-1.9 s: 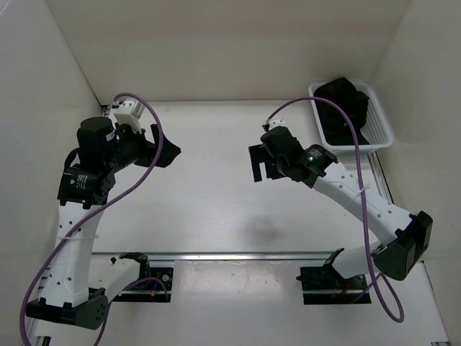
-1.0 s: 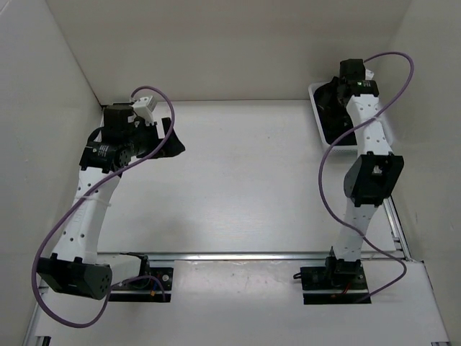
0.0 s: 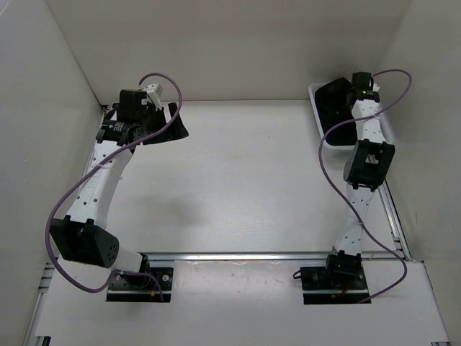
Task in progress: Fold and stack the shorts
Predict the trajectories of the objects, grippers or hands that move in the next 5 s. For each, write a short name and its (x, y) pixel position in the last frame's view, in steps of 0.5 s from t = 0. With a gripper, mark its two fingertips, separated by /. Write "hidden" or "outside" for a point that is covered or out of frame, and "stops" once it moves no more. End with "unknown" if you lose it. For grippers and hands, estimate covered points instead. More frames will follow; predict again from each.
black shorts: (340, 112) (299, 139) (258, 165) (220, 189) (220, 189) (220, 188) (216, 186) (218, 187) (214, 172) (223, 152) (241, 158)
robot's left gripper: (165, 137)/(187, 133) (154, 141)/(175, 132) (123, 142)/(144, 127) (148, 189)/(161, 180) (185, 229)/(205, 219) (203, 228)/(203, 228) (195, 196)/(203, 193) (205, 215)/(218, 216) (200, 187)/(200, 187) (159, 96)/(159, 96) (168, 193)/(183, 188)
robot's right gripper: (343, 118)/(343, 118) (328, 27)/(328, 27) (258, 97)/(268, 97) (266, 175)/(280, 177) (258, 195)/(278, 201) (268, 202)/(269, 202) (270, 185)/(270, 185) (273, 190)/(273, 190) (277, 185)/(277, 185) (277, 99)/(277, 99) (296, 202)/(316, 209)

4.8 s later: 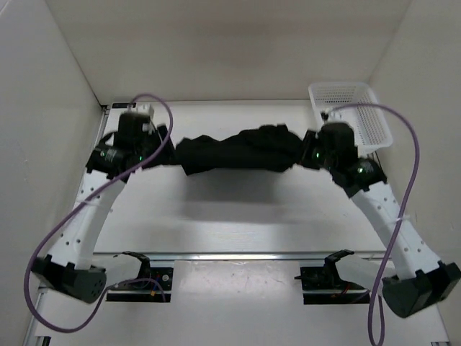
black shorts: (239, 150) (244, 170) (246, 179) (244, 169) (241, 128) (241, 156) (241, 179) (240, 180) (240, 174) (238, 175) (235, 185)
robot's left gripper: (163, 161)/(179, 157) (175, 193)/(186, 189) (184, 223)/(199, 214) (192, 218)/(192, 218) (168, 108)/(168, 108) (159, 169)/(160, 168) (156, 205)/(169, 194) (163, 225)/(176, 214) (173, 214)/(173, 214) (166, 210)/(166, 210) (153, 211)/(169, 195)
robot's right gripper: (292, 155)/(300, 156) (305, 201)/(305, 201) (301, 207)/(313, 218) (303, 210)/(304, 211) (302, 100)/(302, 100) (295, 172)/(297, 174) (296, 208)/(307, 216) (287, 216)/(299, 228) (292, 216)/(292, 216) (296, 205)/(296, 205) (291, 211)/(309, 220)

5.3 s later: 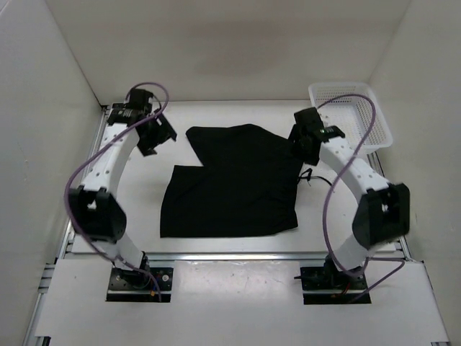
black shorts: (235, 185) (235, 185) (234, 187) (230, 193) (227, 197) (227, 197) (225, 195) (220, 187) (222, 184) stops
robot's left gripper: (157, 152)/(174, 140) (179, 143)/(196, 135) (197, 141)/(197, 141) (167, 158)/(182, 149) (185, 128)/(200, 122) (195, 146)/(208, 143) (202, 147)/(202, 147) (195, 103)/(195, 103) (184, 112)/(201, 103) (165, 111)/(171, 109) (167, 145)/(178, 139)
robot's right gripper: (288, 155)/(305, 162) (277, 133)/(292, 138) (280, 142)/(283, 143) (273, 154)/(273, 154) (271, 154)/(271, 154) (271, 153)/(271, 153) (272, 152)/(272, 152) (271, 136)/(271, 136) (270, 118)/(287, 121) (276, 144)/(289, 146) (282, 155)/(296, 157)

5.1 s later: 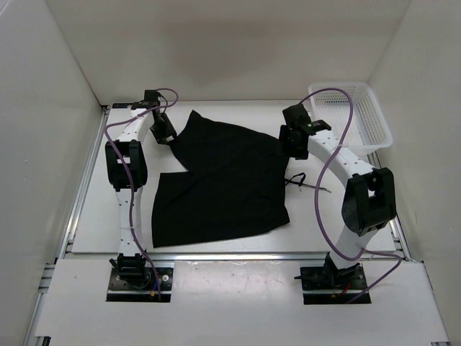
black shorts: (222, 184) (222, 184) (222, 184) (222, 183) (223, 176) (224, 167) (224, 168) (224, 168) (228, 170) (235, 171) (235, 157)
robot's left gripper: (169, 144)/(176, 140) (164, 150)/(166, 149) (146, 159)/(162, 148) (169, 213)/(169, 213) (174, 197)/(174, 197) (165, 186)/(178, 178) (158, 224)/(173, 210) (161, 228)/(172, 217) (166, 215)/(166, 215) (165, 199)/(165, 199) (174, 135)/(174, 135)
robot's right gripper: (282, 155)/(296, 157) (283, 158)/(299, 160) (284, 173)/(305, 178) (277, 222)/(290, 233) (277, 216)/(280, 219) (282, 205)/(282, 205) (283, 206)/(283, 206) (283, 207)/(283, 207) (287, 207)/(287, 207) (297, 219)/(297, 219) (301, 182)/(301, 182)

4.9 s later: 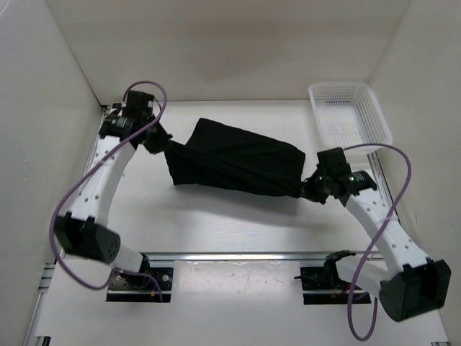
black shorts: (234, 159) (238, 149) (243, 144) (243, 144) (242, 144) (232, 146) (229, 140) (227, 134) (230, 176) (229, 185) (229, 187)
robot's left gripper: (170, 146)/(170, 146) (189, 112)/(189, 112) (187, 111)/(203, 100) (168, 141)/(186, 130) (181, 163)/(196, 155) (178, 158)/(178, 158) (174, 157)/(174, 157) (167, 125)/(167, 125) (173, 193)/(173, 193) (157, 206)/(174, 194) (160, 189)/(175, 180)
robot's right gripper: (301, 194)/(301, 194) (302, 159)/(302, 159) (290, 124)/(308, 137) (296, 149)/(315, 164) (299, 159)/(317, 174) (287, 162)/(301, 178) (265, 156)/(275, 166) (272, 136)/(272, 136) (284, 195)/(284, 195) (287, 199)/(308, 210) (292, 187)/(312, 200)

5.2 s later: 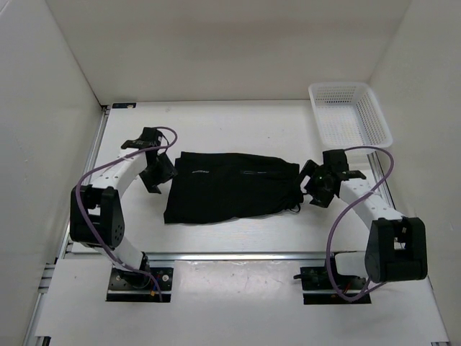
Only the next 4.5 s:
black shorts: (229, 187) (230, 186) (234, 185) (239, 184) (219, 188) (206, 186) (206, 186) (205, 185) stops
robot's left gripper: (161, 192)/(175, 183) (153, 189)/(167, 180) (162, 194)/(175, 187) (166, 193)/(179, 185) (142, 181)/(156, 169) (152, 172)/(159, 169) (163, 180)/(177, 173) (163, 178)/(178, 172) (161, 179)/(176, 173) (172, 161)/(190, 156)
robot's right gripper: (291, 187)/(310, 201) (288, 193)/(297, 200) (305, 189)/(305, 189) (287, 155)/(287, 155) (196, 169)/(211, 160) (252, 157)/(267, 155) (220, 193)/(241, 194) (227, 190)/(227, 190) (205, 138)/(212, 140) (232, 148)/(248, 151)

